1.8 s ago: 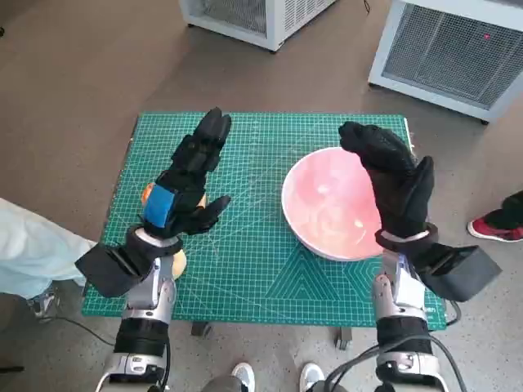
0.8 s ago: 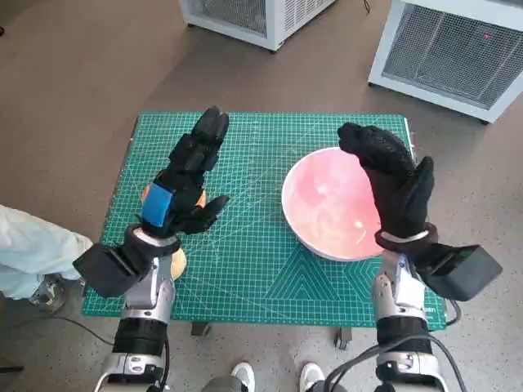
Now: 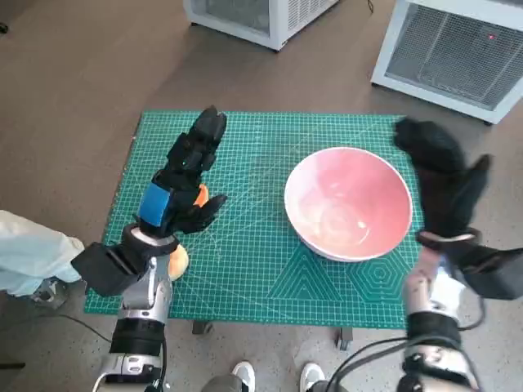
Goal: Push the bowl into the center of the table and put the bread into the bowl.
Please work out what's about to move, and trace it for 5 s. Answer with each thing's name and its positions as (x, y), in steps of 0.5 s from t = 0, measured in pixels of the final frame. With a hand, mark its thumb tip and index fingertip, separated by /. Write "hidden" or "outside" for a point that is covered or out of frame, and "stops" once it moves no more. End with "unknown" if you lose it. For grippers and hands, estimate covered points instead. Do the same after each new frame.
pink bowl: (345, 204) (345, 204) (327, 204) (310, 205) (294, 205) (283, 205) (273, 206) stops
hand on the left: (225, 197)/(223, 115) (224, 196)/(222, 115) (219, 200)/(216, 119) (214, 204)/(209, 123) (209, 208)/(202, 126) (204, 208)/(195, 128) (200, 209)/(188, 129) (203, 206)/(191, 127) (217, 202)/(208, 118) (215, 203)/(209, 111) (202, 207)/(198, 107)
hand on the right: (487, 156)/(400, 123) (521, 159)/(479, 129) (481, 152)/(438, 129) (439, 144)/(397, 129) (405, 136)/(362, 127) (399, 127)/(355, 119) (392, 118)/(348, 110) (400, 107)/(351, 92) (416, 122)/(344, 93) (421, 139)/(335, 105) (418, 148)/(330, 113)

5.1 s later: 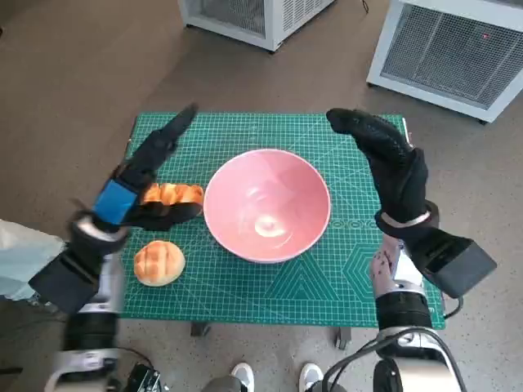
long ridged bread: (174, 200) (174, 200) (174, 200) (174, 200) (172, 193) (168, 182) (171, 175) (203, 185) (235, 195) (254, 201) (265, 206)
hand on the left: (199, 208)/(195, 106) (182, 208)/(184, 116) (169, 211)/(180, 143) (172, 216)/(183, 168) (174, 212)/(182, 169) (170, 203)/(180, 160) (172, 197)/(185, 155) (198, 204)/(220, 164) (223, 211)/(255, 173) (240, 218)/(276, 179) (251, 224)/(288, 184)
hand on the right: (418, 149)/(328, 114) (415, 149)/(326, 114) (412, 149)/(323, 115) (409, 150)/(321, 117) (408, 153)/(321, 119) (408, 155)/(321, 121) (408, 157)/(321, 124) (410, 159)/(323, 127) (412, 162)/(325, 130) (415, 165)/(328, 132) (419, 169)/(332, 135)

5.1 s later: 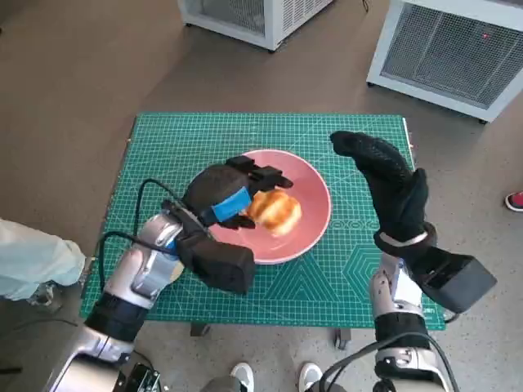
long ridged bread: (267, 207) (252, 215) (262, 211) (273, 207) (272, 214) (268, 219) stops
round bread bun: (160, 262) (160, 262) (160, 262) (160, 262) (160, 262) (160, 262) (161, 256) (158, 248) (150, 219) (183, 188) (253, 194)
hand on the left: (253, 225)/(291, 185) (241, 231)/(279, 160) (205, 248)/(237, 175) (169, 265)/(195, 189) (155, 281)/(179, 206) (160, 292)/(183, 222) (161, 283)/(187, 230) (159, 270)/(185, 234) (157, 242)/(177, 201) (192, 213)/(214, 169) (251, 216)/(280, 178)

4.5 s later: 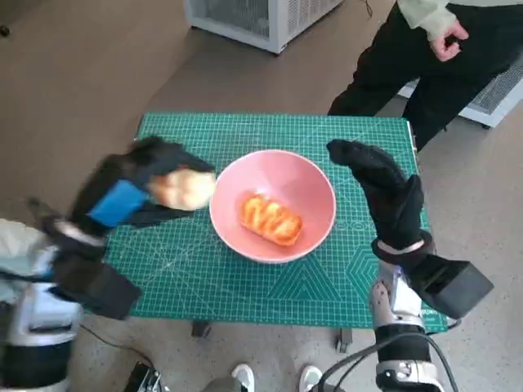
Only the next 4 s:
round bread bun: (183, 188) (253, 194) (271, 202) (290, 210) (293, 208) (286, 199) (280, 192) stops
hand on the left: (192, 213)/(214, 169) (251, 216)/(280, 178) (258, 225)/(290, 174) (266, 233)/(299, 171) (250, 229)/(276, 152) (218, 218)/(230, 122) (192, 209)/(193, 99) (187, 210)/(194, 102) (185, 211)/(195, 104)
hand on the right: (414, 176)/(329, 145) (418, 175)/(333, 144) (422, 177)/(336, 144) (426, 180)/(340, 145) (432, 178)/(345, 141) (439, 173)/(351, 135) (446, 169)/(355, 128) (448, 163)/(353, 121) (449, 160)/(352, 116)

